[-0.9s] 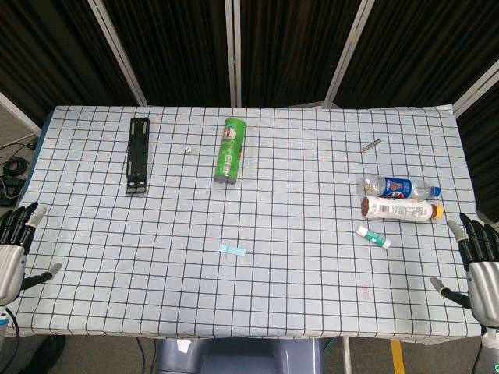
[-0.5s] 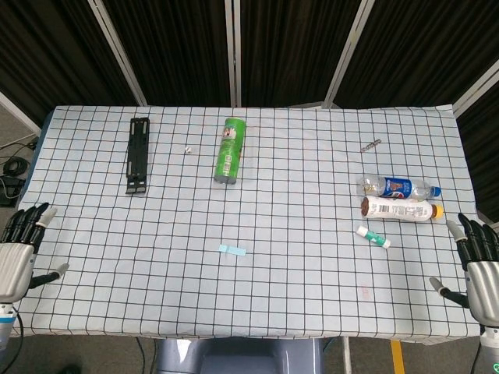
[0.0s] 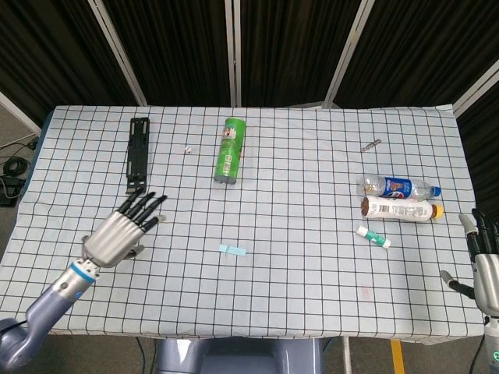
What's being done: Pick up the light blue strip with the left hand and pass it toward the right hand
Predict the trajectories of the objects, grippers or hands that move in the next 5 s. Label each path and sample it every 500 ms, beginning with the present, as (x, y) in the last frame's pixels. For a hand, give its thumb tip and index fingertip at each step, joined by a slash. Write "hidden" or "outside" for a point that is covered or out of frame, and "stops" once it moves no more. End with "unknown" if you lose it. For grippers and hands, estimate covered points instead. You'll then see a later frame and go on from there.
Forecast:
light blue strip: (232, 250) (232, 250) (232, 250) (232, 250) (232, 250) (232, 248) (240, 237) (248, 224) (253, 219) (263, 224) (268, 225)
left robot hand: (143, 247)/(164, 218) (216, 247)/(231, 240) (221, 248)/(233, 244) (224, 249)/(233, 247) (225, 249)/(230, 249) (225, 247)/(230, 245) (232, 236)/(237, 233) (239, 221)/(242, 217) (245, 214)/(249, 211) (257, 216)/(260, 214) (262, 216)/(265, 214)
right robot hand: (442, 273)/(462, 216) (458, 269)/(481, 213) (464, 267)/(490, 212) (467, 266)/(496, 211) (469, 266)/(497, 210) (466, 266)/(495, 211) (414, 264)/(418, 211) (329, 249)/(325, 213) (281, 238)/(279, 214) (274, 232)/(274, 216) (274, 233)/(274, 218)

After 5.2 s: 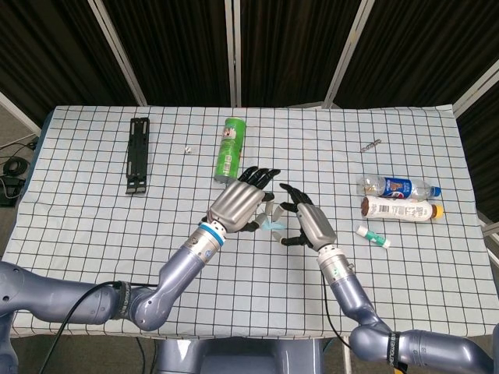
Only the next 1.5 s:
light blue strip: (271, 225) (269, 224) (263, 218) (258, 212)
left robot hand: (264, 216)/(267, 214) (263, 214)/(266, 213) (259, 210)/(262, 208) (253, 205)/(257, 203)
right robot hand: (274, 234)/(274, 219) (276, 230)/(276, 224) (282, 230)/(281, 227) (290, 233)/(289, 229)

